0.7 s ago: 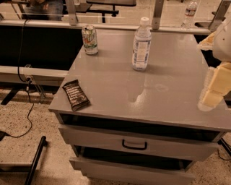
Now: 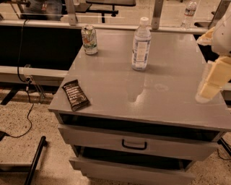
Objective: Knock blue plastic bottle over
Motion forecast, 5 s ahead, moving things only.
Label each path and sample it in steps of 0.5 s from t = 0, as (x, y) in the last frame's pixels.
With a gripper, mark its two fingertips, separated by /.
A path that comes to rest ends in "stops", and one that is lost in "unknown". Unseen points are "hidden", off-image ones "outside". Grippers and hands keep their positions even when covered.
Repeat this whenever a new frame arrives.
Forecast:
clear plastic bottle with blue label: (141, 46) (141, 46) (141, 46) (141, 46) (141, 46) (141, 46) (139, 46) (142, 45) (143, 50) (138, 61) (127, 73)
robot gripper: (201, 99)/(197, 42) (189, 79)/(189, 31) (177, 59)/(181, 21) (165, 53)/(171, 21) (151, 52)/(157, 25) (138, 49)/(144, 31) (133, 48)/(139, 33) (135, 49)/(140, 34) (138, 58)/(138, 40) (133, 70)/(130, 51) (125, 82)/(119, 63)

